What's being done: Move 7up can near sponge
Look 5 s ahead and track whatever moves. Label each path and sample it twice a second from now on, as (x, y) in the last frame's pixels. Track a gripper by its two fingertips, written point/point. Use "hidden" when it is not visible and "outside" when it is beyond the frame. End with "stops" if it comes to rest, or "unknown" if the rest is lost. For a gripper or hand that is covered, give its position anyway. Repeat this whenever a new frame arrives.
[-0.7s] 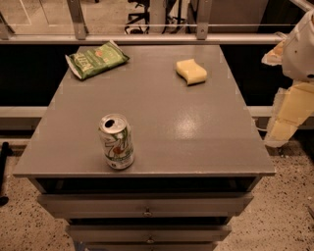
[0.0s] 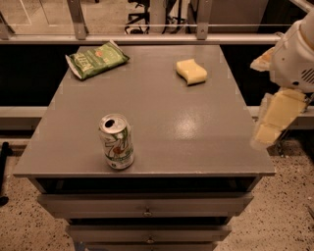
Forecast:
7up can: (117, 142) (117, 142) (117, 142) (117, 142) (117, 142) (117, 142) (117, 142) (120, 138) (129, 127) (148, 113) (169, 102)
robot gripper: (257, 145)/(252, 66) (234, 148)/(233, 71) (210, 151)/(215, 77) (185, 156)/(194, 85) (158, 163)/(168, 96) (134, 169)/(147, 104) (117, 169)/(133, 108) (107, 162)/(124, 109) (114, 142)/(129, 106) (132, 124)/(145, 99) (153, 113)/(165, 88)

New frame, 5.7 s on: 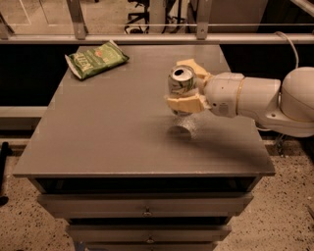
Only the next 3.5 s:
7up can: (183, 91) (199, 78) (214, 71) (219, 68) (219, 69) (219, 71) stops
robot gripper: (166, 100)/(179, 78) (184, 85)/(196, 66) (198, 76)/(212, 59) (203, 72)/(217, 57) (205, 72)/(218, 59) (199, 77)/(222, 58) (199, 83)/(230, 58) (201, 87)/(236, 57)

